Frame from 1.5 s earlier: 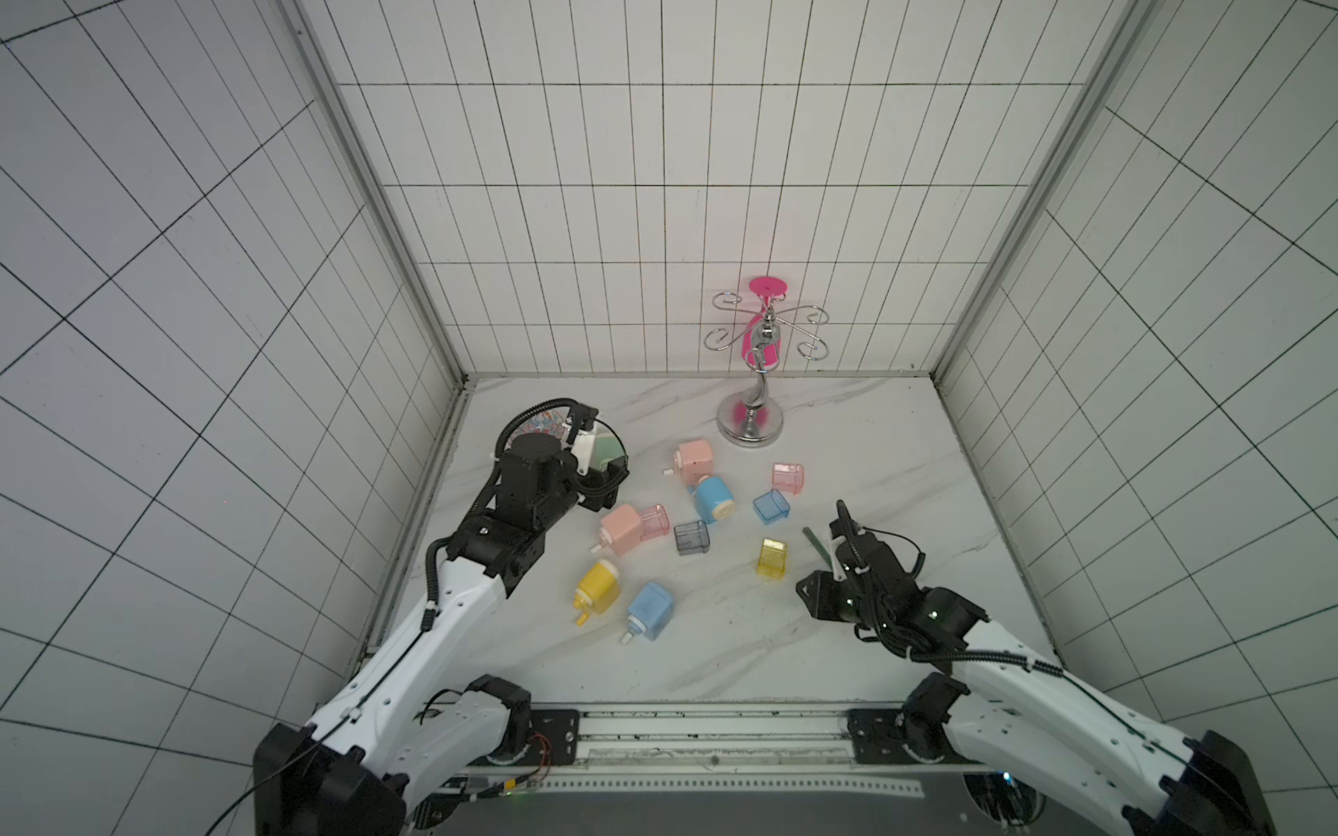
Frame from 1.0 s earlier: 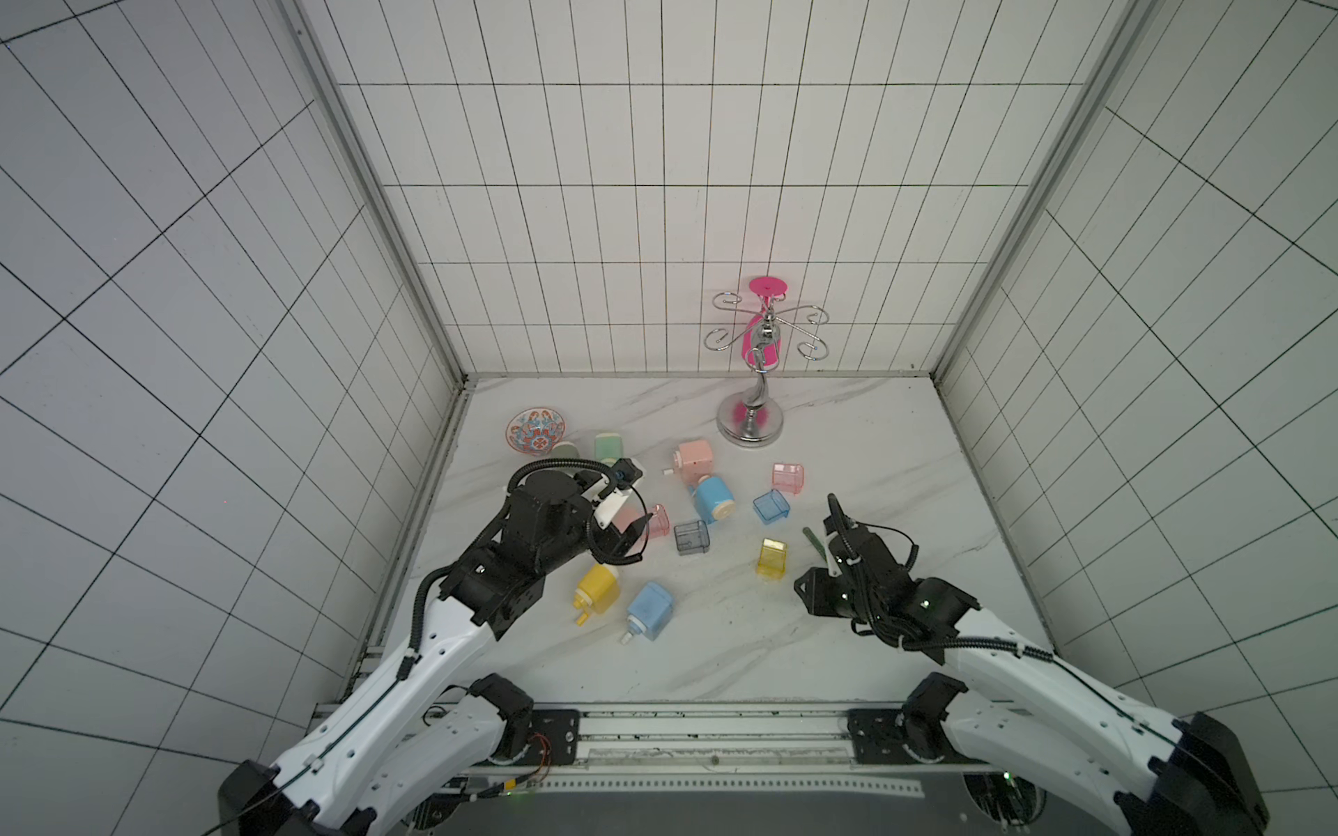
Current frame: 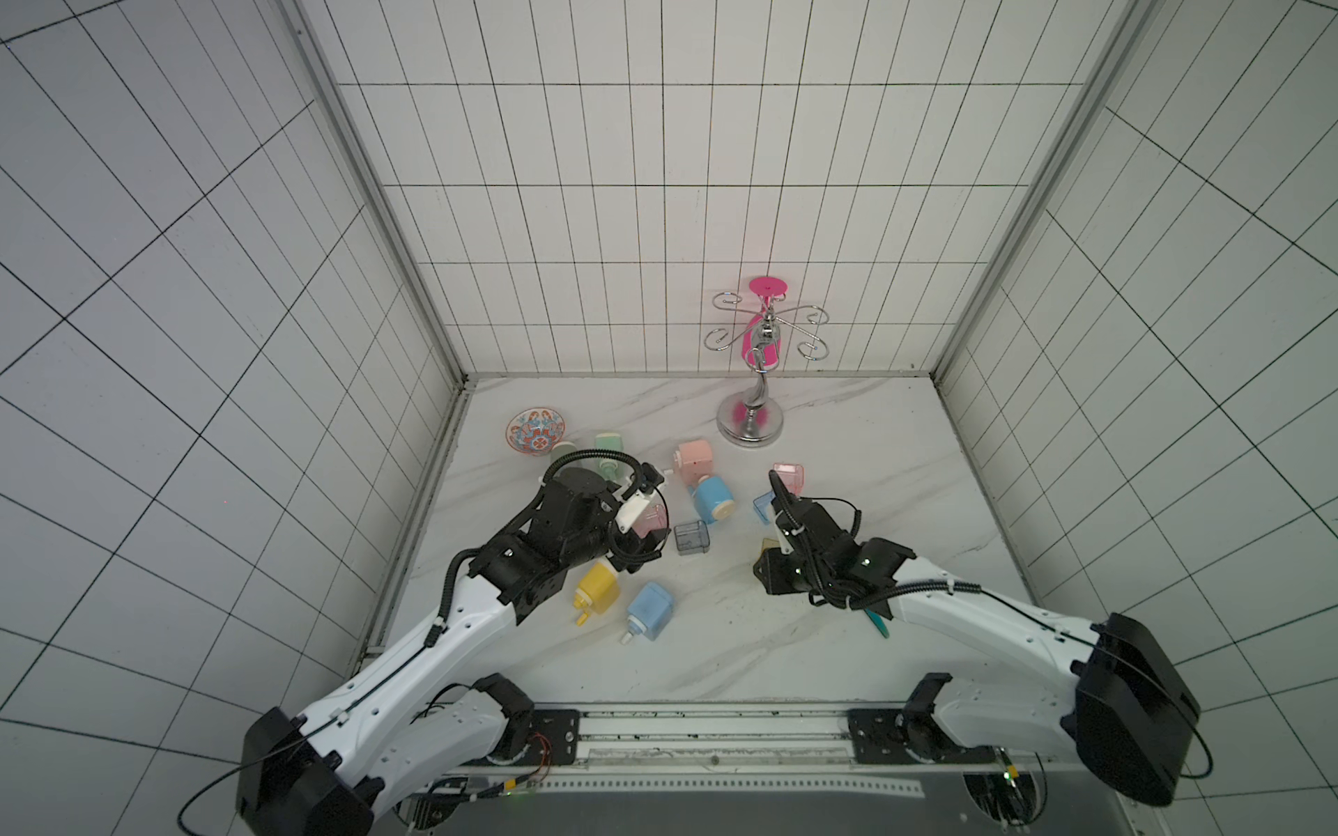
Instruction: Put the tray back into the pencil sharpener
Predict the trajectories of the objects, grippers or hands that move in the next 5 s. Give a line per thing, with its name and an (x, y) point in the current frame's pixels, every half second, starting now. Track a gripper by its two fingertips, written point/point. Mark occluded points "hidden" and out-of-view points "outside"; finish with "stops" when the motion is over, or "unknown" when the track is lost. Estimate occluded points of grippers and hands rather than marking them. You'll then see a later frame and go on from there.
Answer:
gray transparent tray: (692, 537) (692, 537) (692, 537) (692, 537) (688, 543) (696, 562) (717, 608) (744, 623) stops
left gripper: (656, 558)/(669, 531) (639, 549)/(652, 521) (621, 539)/(636, 512) (619, 541)/(633, 514) (619, 541)/(633, 514) (617, 541)/(631, 514) (621, 545)/(636, 518) (646, 552)/(661, 520) (672, 593)/(674, 555) (689, 622)/(676, 582) (683, 627)/(655, 591)
right gripper: (761, 583)/(757, 564) (729, 568)/(724, 545) (696, 554)/(692, 527) (690, 554)/(688, 529) (688, 556)/(686, 533) (700, 577)/(694, 552) (725, 625)/(717, 600) (750, 640)/(742, 614) (781, 627)/(775, 599) (803, 619)/(799, 590) (811, 621)/(807, 591)

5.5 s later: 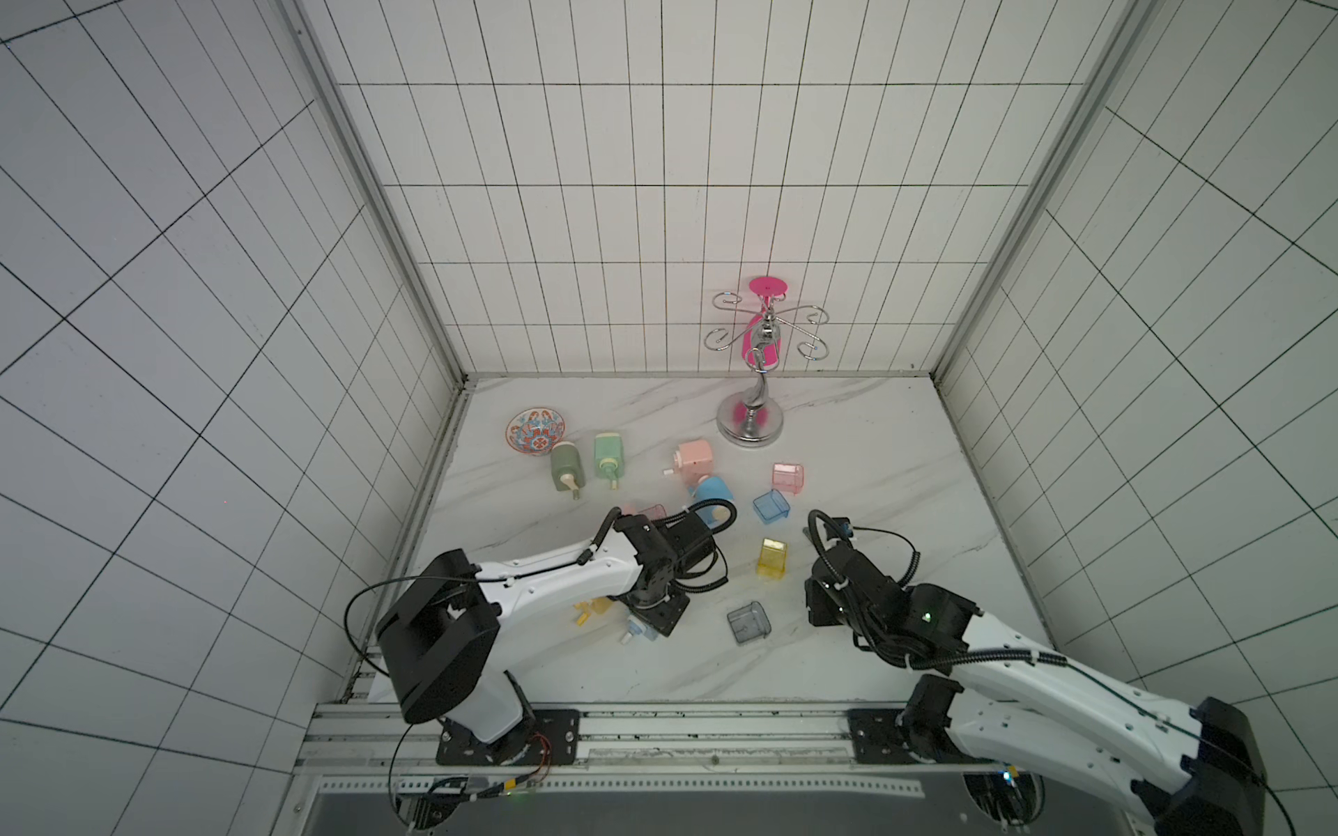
blue pencil sharpener: (648, 610) (652, 617) hidden hidden hidden hidden (715, 623) stops
left gripper: (667, 633)/(636, 600) (669, 637)/(640, 602) (685, 643)/(675, 600) (695, 648)/(690, 603) (703, 655)/(697, 608) (703, 663)/(695, 614) (699, 659)/(692, 611) stops
right gripper: (811, 621)/(807, 591) (813, 621)/(807, 591) (820, 628)/(814, 598) (807, 627)/(800, 605) (795, 625)/(786, 609) (787, 625)/(779, 610) (775, 621)/(769, 608) (766, 623)/(760, 610) (758, 625)/(751, 615) stops

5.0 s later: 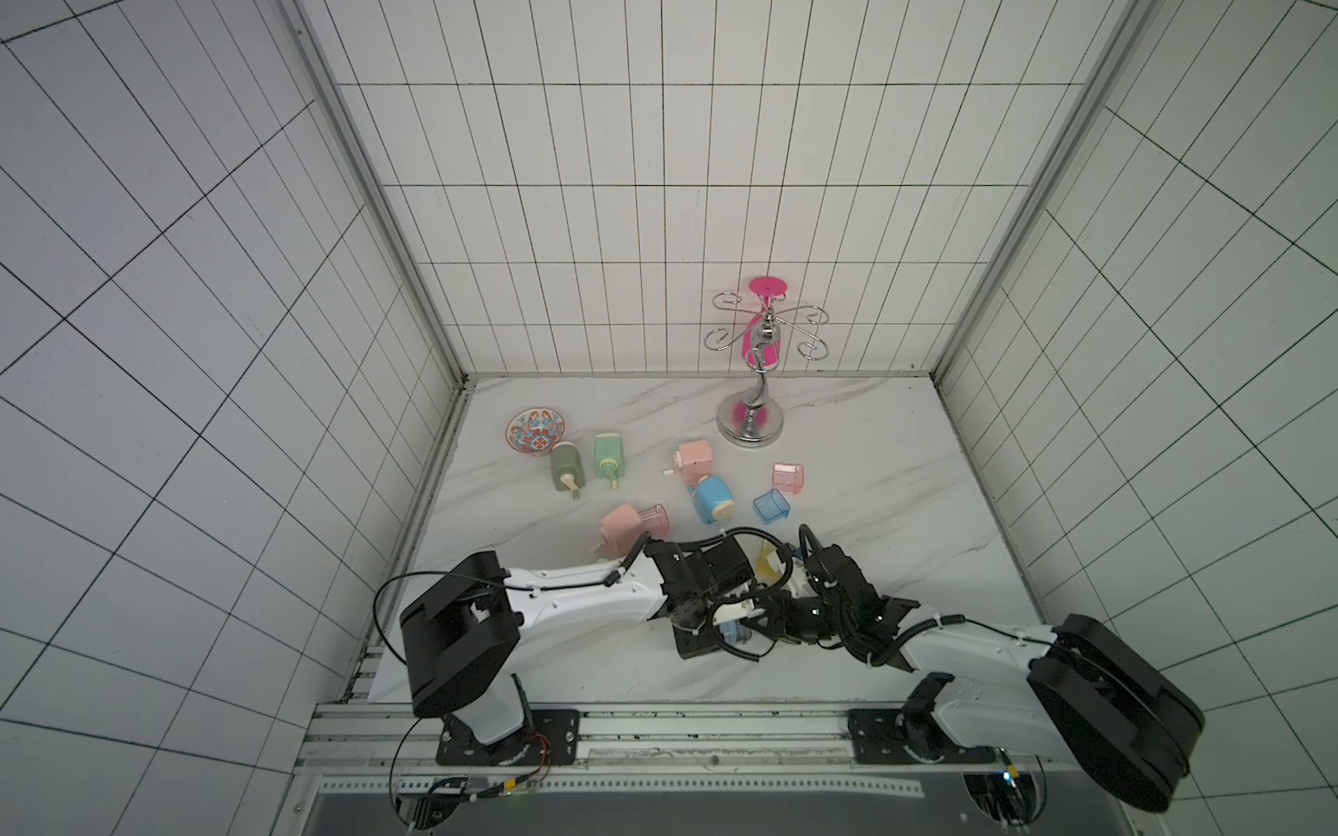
blue pencil sharpener: (719, 625) (719, 625) (719, 625) (719, 625) (723, 606) (669, 477) (654, 456) stops
left gripper: (694, 656)/(690, 608) (694, 656)/(690, 608) (694, 656)/(690, 608) (694, 656)/(690, 608) (705, 640)/(696, 594) (665, 520)/(642, 483) (677, 468)/(640, 458) (680, 460)/(640, 455) (676, 457)/(633, 457) stops
right gripper: (750, 627)/(744, 617) (772, 633)/(766, 622) (746, 633)/(740, 623) (744, 633)/(738, 623) (817, 606)/(807, 585) (830, 612)/(820, 589) stops

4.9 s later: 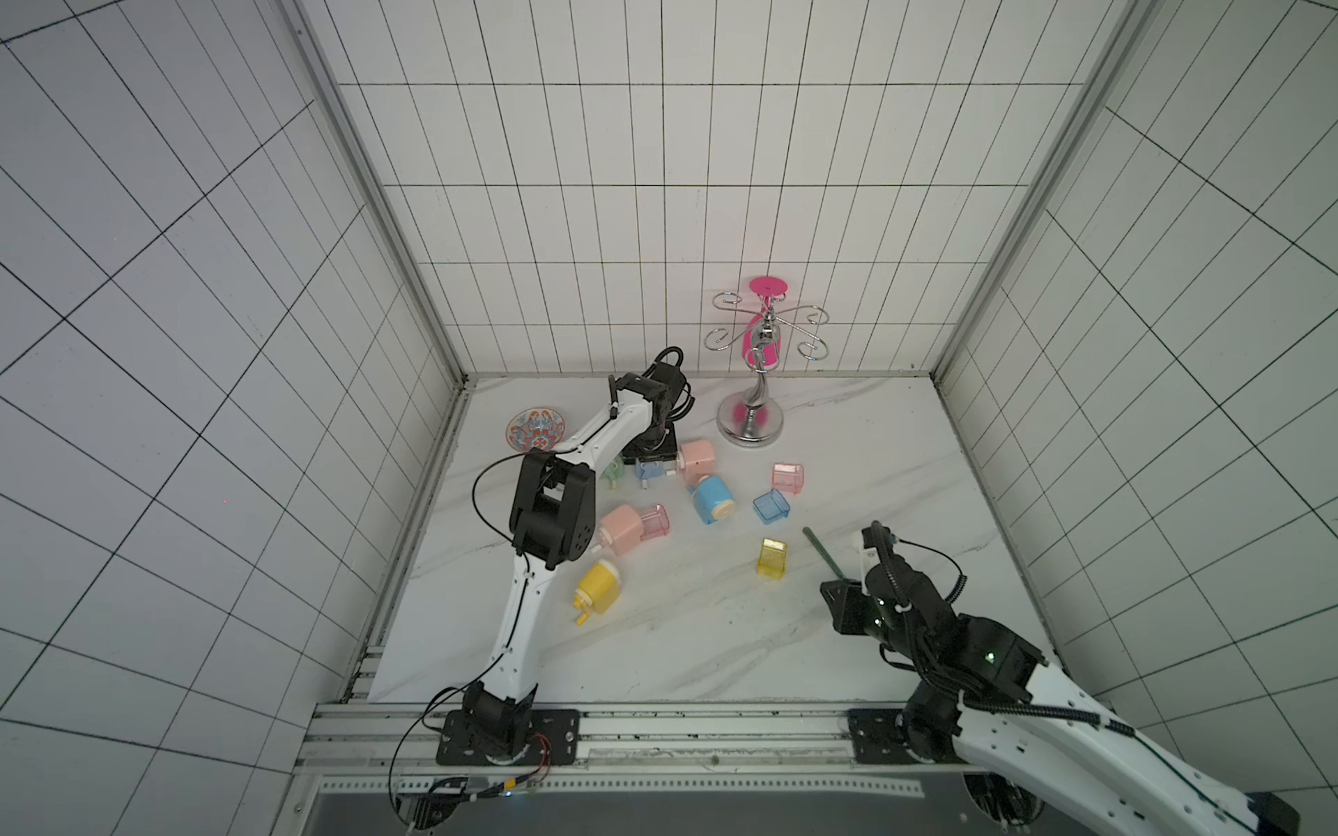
left gripper: (673, 460)/(627, 460) (673, 465)/(623, 464) (664, 485)/(622, 480) (655, 505)/(621, 496) (632, 522)/(619, 502) (604, 538)/(617, 503) (602, 552)/(618, 518) (601, 566)/(619, 534) stops
right gripper: (830, 608)/(822, 585) (830, 609)/(821, 586) (829, 611)/(821, 588) (828, 614)/(820, 591) (803, 601)/(795, 578) (768, 583)/(761, 558) (773, 581)/(769, 555) (778, 580)/(777, 553) stops

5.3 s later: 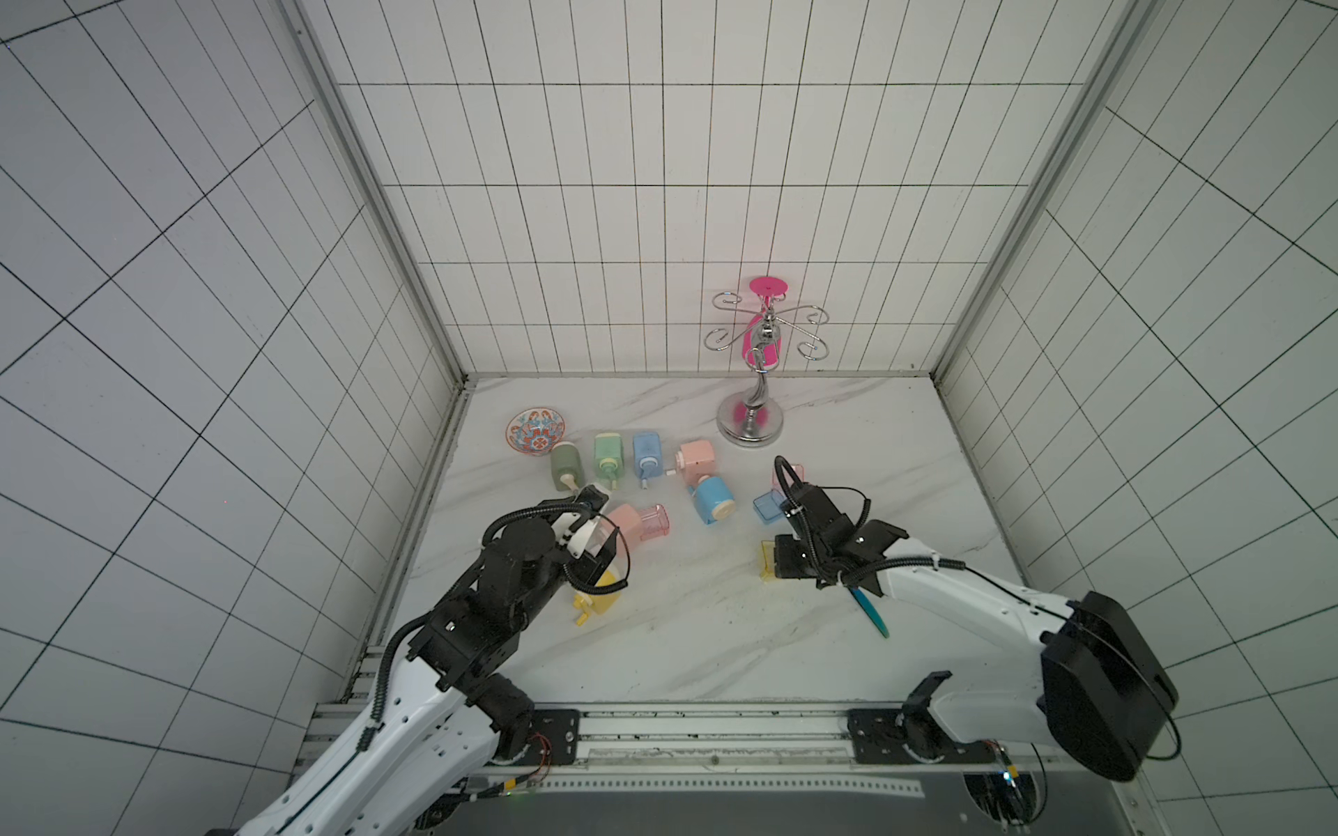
yellow transparent tray: (771, 556) (749, 545) (738, 580) (735, 595) stops
left gripper: (596, 579)/(617, 541) (589, 591)/(611, 550) (588, 594)/(610, 552) (588, 596)/(610, 556) (589, 595)/(611, 556) (596, 594)/(603, 561) (610, 602)/(582, 576) (608, 612)/(577, 583) (606, 614)/(577, 583) (603, 623)/(578, 587) (611, 617)/(594, 580)
right gripper: (778, 573)/(778, 541) (766, 562)/(753, 533) (746, 585)/(735, 566) (741, 595)/(729, 579) (740, 595)/(727, 580) (738, 580)/(731, 562) (738, 555)/(745, 531) (761, 558)/(778, 539) stops

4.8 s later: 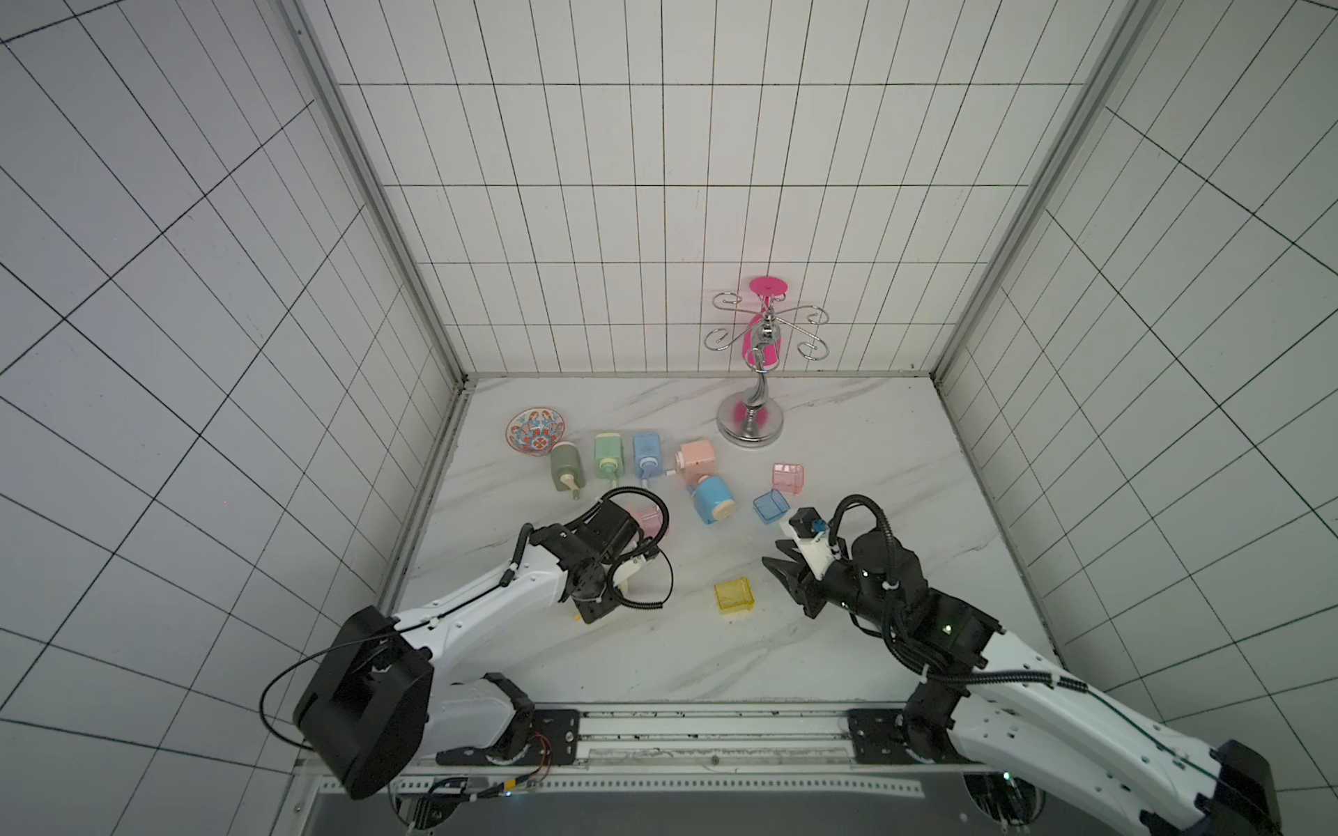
yellow pencil sharpener: (598, 591) hidden (688, 594) stops
left gripper: (600, 619)/(579, 583) (633, 614)/(623, 575) (663, 619)/(656, 578) stops
right gripper: (763, 558)/(778, 541) (778, 550)/(790, 539) (792, 576)/(792, 563) (790, 582)/(784, 568) (778, 580)/(772, 568) (758, 585)/(751, 575) (739, 589)/(733, 581) stops

